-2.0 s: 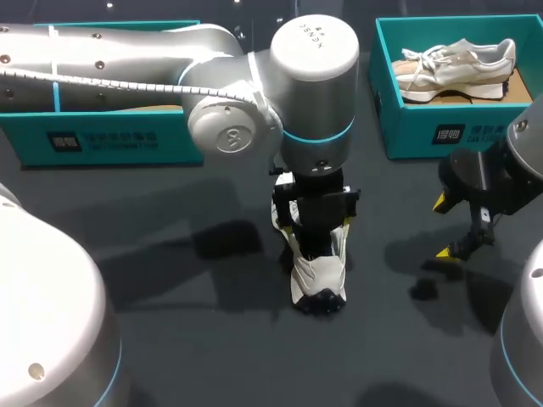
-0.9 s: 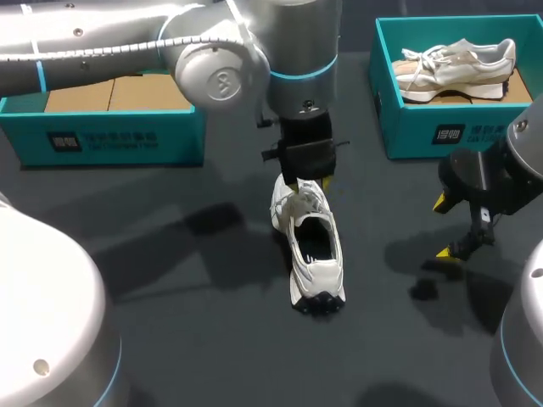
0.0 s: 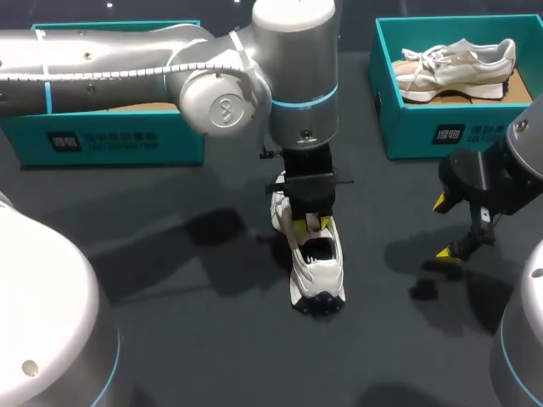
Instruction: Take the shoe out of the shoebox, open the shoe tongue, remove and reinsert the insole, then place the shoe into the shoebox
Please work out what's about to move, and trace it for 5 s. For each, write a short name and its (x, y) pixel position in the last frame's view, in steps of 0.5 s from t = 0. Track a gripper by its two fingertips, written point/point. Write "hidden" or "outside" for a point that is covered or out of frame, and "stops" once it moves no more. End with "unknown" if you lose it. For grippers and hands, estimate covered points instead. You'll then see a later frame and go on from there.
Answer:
robot's left gripper: (318, 227)/(306, 228) (317, 235)/(303, 237) (316, 216)/(284, 225) (322, 205)/(275, 222) (319, 191)/(285, 223) (311, 212)/(301, 256) (303, 224)/(318, 269) (312, 250)/(334, 295) (318, 259)/(336, 302) (318, 272)/(328, 306) (319, 281)/(325, 309)

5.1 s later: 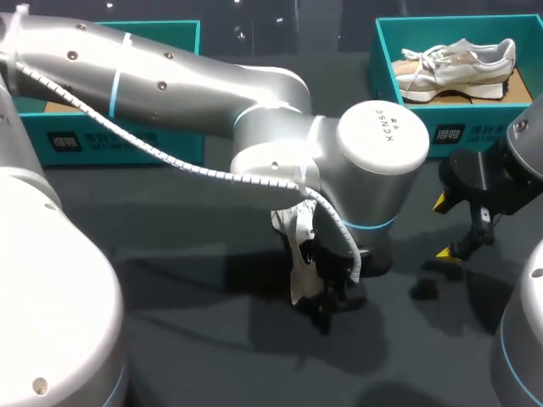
white and black sneaker: (309, 243) (309, 243) (305, 236) (296, 201) (281, 155) (271, 127) (210, 54) (145, 17) (112, 5) (95, 3) (82, 3)
robot's left gripper: (319, 283)/(325, 309) (321, 288)/(325, 308) (319, 294)/(321, 303) (310, 266)/(312, 274) (291, 211)/(292, 220) (282, 188)/(283, 195) (220, 109)/(221, 115) (141, 58)/(141, 64) (101, 29)/(100, 34) (84, 21)/(82, 25) (47, 18)/(42, 22)

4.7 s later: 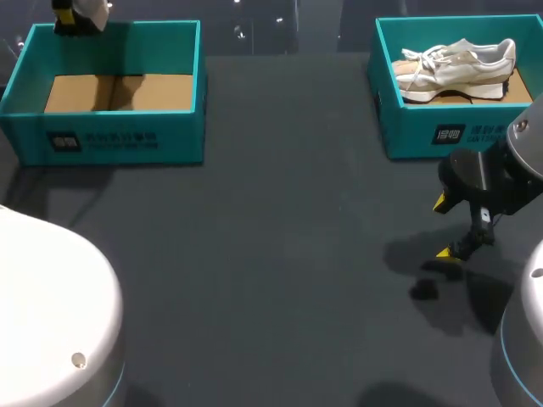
white and black sneaker: (88, 3) (81, 3) (89, 4) (94, 14) (99, 43) (98, 54) (104, 74) (109, 88) (113, 95) (117, 103) (117, 107)
robot's left gripper: (70, 19)/(68, 22) (40, 16)/(33, 19) (23, 19)/(14, 21) (20, 21)/(10, 22) (27, 50)/(18, 49) (25, 56)/(16, 55) (35, 73)/(27, 71) (35, 88)/(27, 86) (39, 99)/(31, 97) (51, 107)/(42, 105) (53, 114)/(45, 111)

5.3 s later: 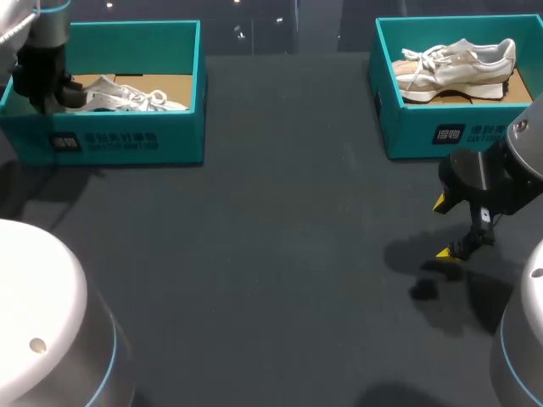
robot's left gripper: (52, 117)/(44, 115) (56, 121)/(40, 117) (62, 110)/(29, 104) (57, 87)/(13, 83) (32, 53)/outside (29, 51)/outside stops
robot's right gripper: (441, 259)/(437, 217) (441, 259)/(437, 217) (441, 259)/(437, 217) (441, 259)/(437, 217) (441, 259)/(437, 217) (444, 254)/(442, 212) (464, 175)/(479, 143) (461, 161)/(476, 131) (469, 105)/(496, 83) (469, 88)/(496, 70) (485, 48)/(523, 36)

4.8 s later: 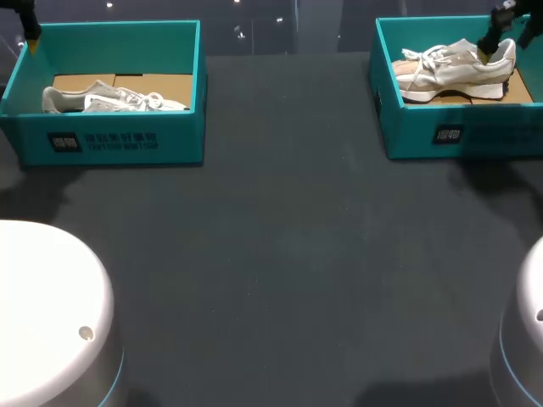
robot's right gripper: (481, 64)/(517, 49) (483, 44)/(520, 33) (488, 37)/(528, 29) (484, 34)/(524, 25) (487, 46)/(528, 40) (491, 52)/(531, 46) (490, 59)/(529, 53) (491, 68)/(520, 65) (488, 77)/(515, 75) (501, 77)/(510, 76) (504, 76)/(513, 75)

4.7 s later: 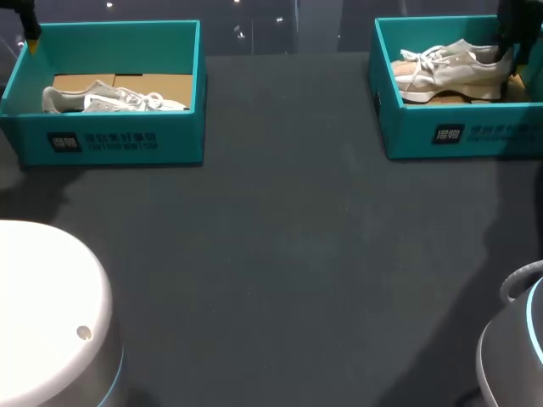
white and beige sneaker: (453, 73) (457, 72) (459, 65) (464, 46) (470, 24) (464, 14) (436, 25) (383, 64) (339, 120) (335, 165) (325, 201)
robot's right gripper: (501, 77)/(511, 77) (509, 74)/(517, 73) (516, 66)/(523, 65) (524, 47)/(532, 46) (539, 21)/outside outside (511, 18)/(521, 16) (461, 64)/(472, 62) (425, 113)/(436, 111) (427, 140)/(438, 138) (407, 192)/(418, 190)

